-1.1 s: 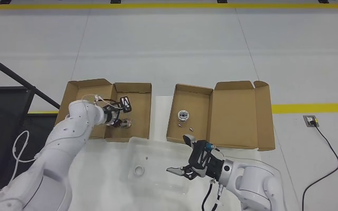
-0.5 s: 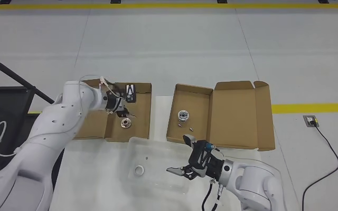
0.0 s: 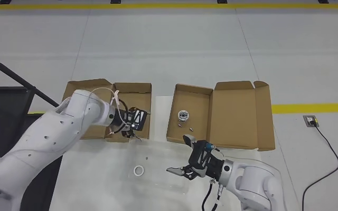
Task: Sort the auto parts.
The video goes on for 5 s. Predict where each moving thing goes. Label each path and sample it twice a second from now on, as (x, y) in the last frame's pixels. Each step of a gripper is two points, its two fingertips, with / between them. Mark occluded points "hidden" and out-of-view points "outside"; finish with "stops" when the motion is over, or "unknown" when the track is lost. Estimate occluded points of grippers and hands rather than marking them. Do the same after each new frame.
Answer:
white ring: (139, 170) (139, 170) hidden hidden (139, 170) (139, 170) (139, 170) (139, 170) (139, 170) (137, 163) (127, 142)
robot's left gripper: (150, 111)/(140, 143) (151, 120)/(138, 152) (158, 147)/(142, 174) (150, 160)/(140, 181) (144, 166)/(136, 182) (142, 162)/(136, 175) (144, 162)/(139, 174) (144, 164)/(140, 174) (143, 167)/(141, 172) (145, 162)/(145, 163) (129, 138)/(129, 139)

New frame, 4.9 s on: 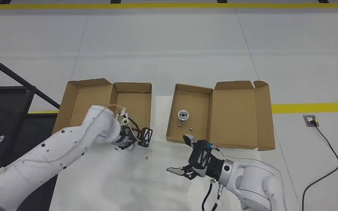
white ring: (129, 145) (119, 132) (121, 130) (127, 122) (134, 122) (136, 122) stops
robot's left gripper: (134, 143)/(134, 143) (123, 128)/(123, 128) (120, 126)/(120, 127) (128, 116)/(129, 116) (136, 119)/(136, 120) (136, 114)/(142, 125) (133, 103)/(140, 115) (131, 87)/(142, 101) (115, 85)/(138, 106) (100, 92)/(125, 114) (100, 92)/(125, 114)

